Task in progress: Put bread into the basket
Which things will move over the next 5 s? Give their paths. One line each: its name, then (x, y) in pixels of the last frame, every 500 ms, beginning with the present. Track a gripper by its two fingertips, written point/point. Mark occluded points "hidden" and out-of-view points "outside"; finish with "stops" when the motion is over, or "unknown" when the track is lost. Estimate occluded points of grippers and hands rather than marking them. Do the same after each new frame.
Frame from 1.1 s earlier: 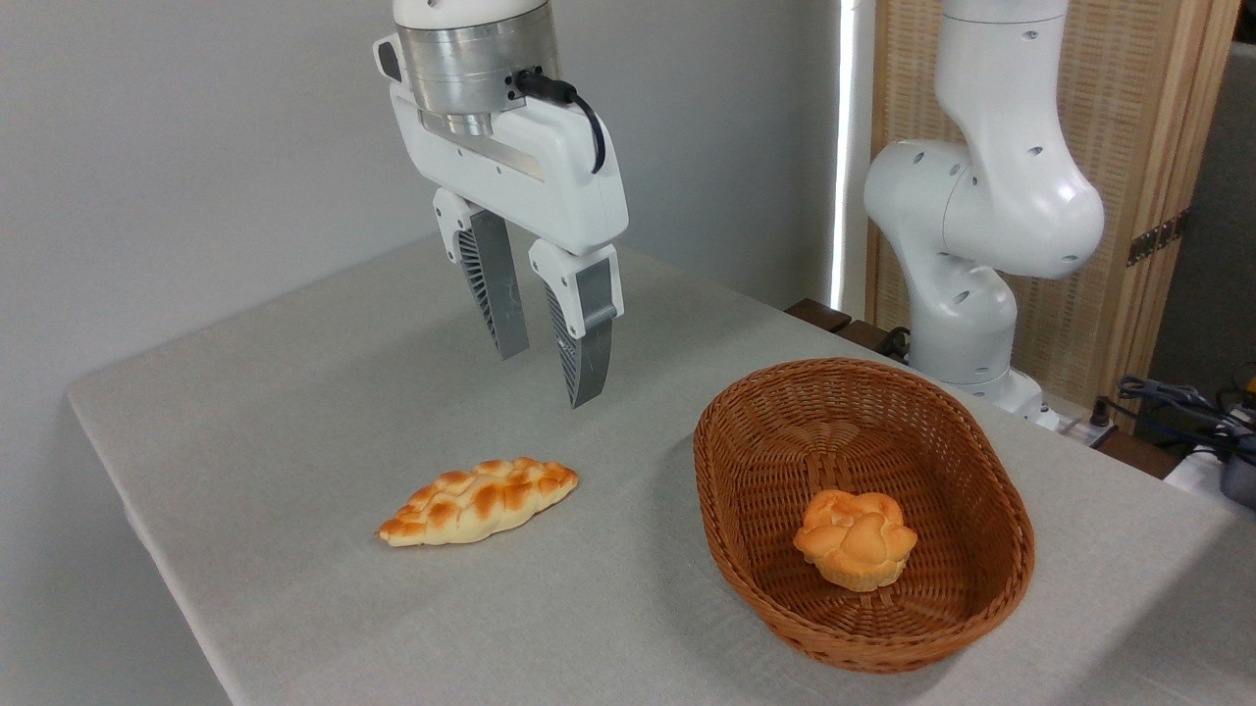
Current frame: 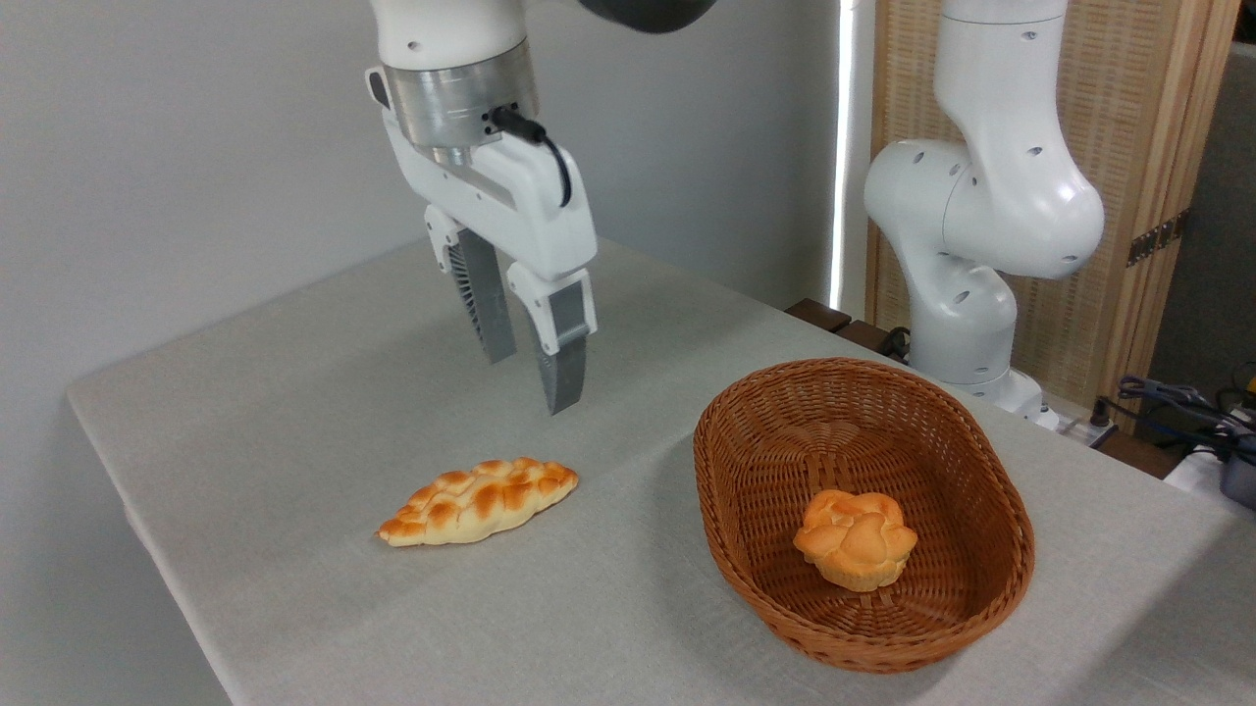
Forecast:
long braided bread loaf: (479, 502) (479, 502) (479, 502) (479, 502) (479, 502) (478, 502) (473, 497) (463, 476) (564, 393) (721, 364) (809, 377)
white gripper with gray fingers: (502, 357)/(565, 408) (490, 402)/(540, 455) (477, 436)/(517, 490) (478, 449)/(517, 502) (476, 455)/(515, 510) (474, 462)/(511, 514) (479, 469)/(500, 497) (471, 448)/(491, 474) (569, 363)/(589, 385) (724, 335)/(746, 357) (812, 352)/(833, 372)

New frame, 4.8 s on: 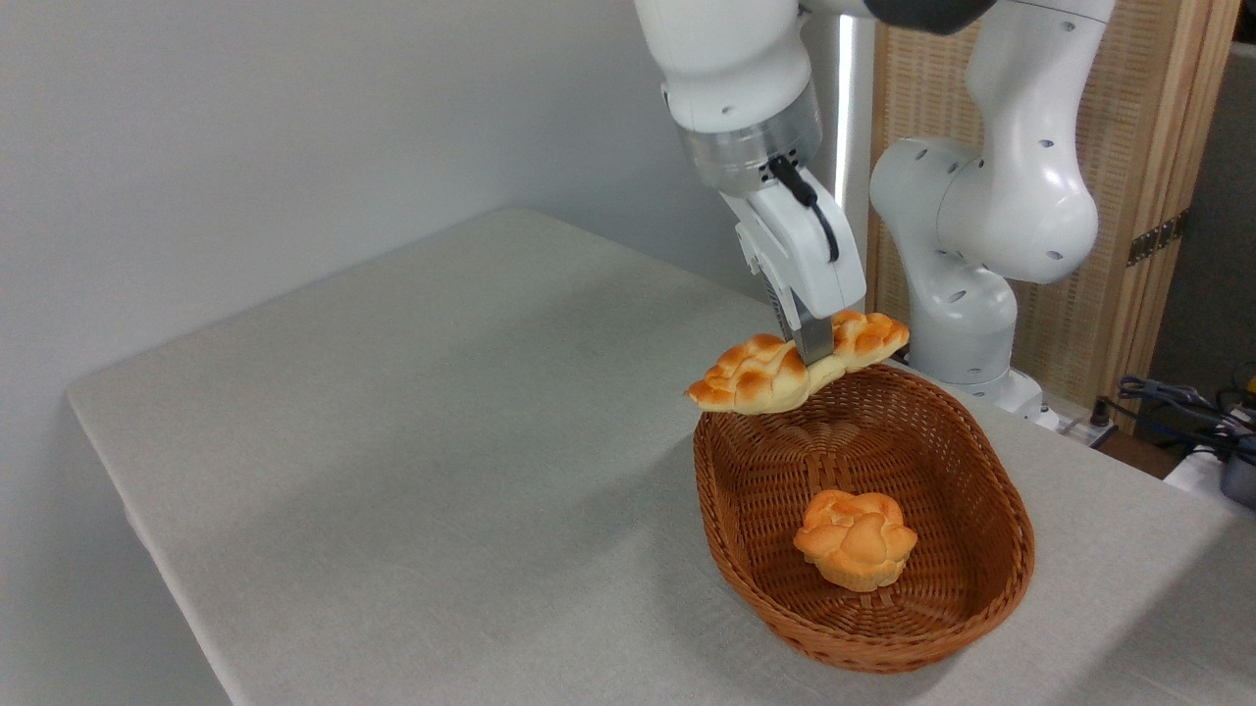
long braided bread loaf: (795, 365) (824, 388) (822, 404) (854, 457) stops
white gripper with gray fingers: (797, 339)/(818, 359) (826, 365)/(848, 384) (824, 382)/(848, 402) (814, 380)/(852, 420) (691, 335)/(742, 408) (553, 335)/(611, 403) (510, 337)/(567, 397) (493, 337)/(548, 390) (488, 329)/(545, 383) (495, 336)/(550, 387) (495, 338)/(554, 388)

